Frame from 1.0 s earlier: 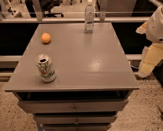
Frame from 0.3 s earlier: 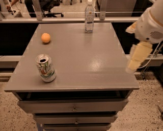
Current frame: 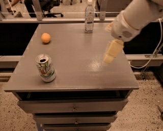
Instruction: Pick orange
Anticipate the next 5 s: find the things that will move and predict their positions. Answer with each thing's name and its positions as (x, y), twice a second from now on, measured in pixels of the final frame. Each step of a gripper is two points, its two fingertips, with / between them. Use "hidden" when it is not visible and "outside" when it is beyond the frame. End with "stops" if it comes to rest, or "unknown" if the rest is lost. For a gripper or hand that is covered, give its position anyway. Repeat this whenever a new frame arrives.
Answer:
orange: (46, 38) (46, 38) (46, 38) (46, 38) (46, 38) (46, 38) (46, 38) (46, 38) (46, 38) (46, 37) (48, 33)
robot gripper with yellow fingers: (106, 64)/(106, 29) (88, 60)/(91, 26) (84, 59)/(88, 26) (72, 52)/(80, 23) (60, 45)/(71, 22) (51, 42)/(64, 23) (43, 42)/(56, 25) (40, 43)/(52, 28) (38, 44)/(50, 30) (41, 41)/(46, 33) (43, 37)/(47, 30)

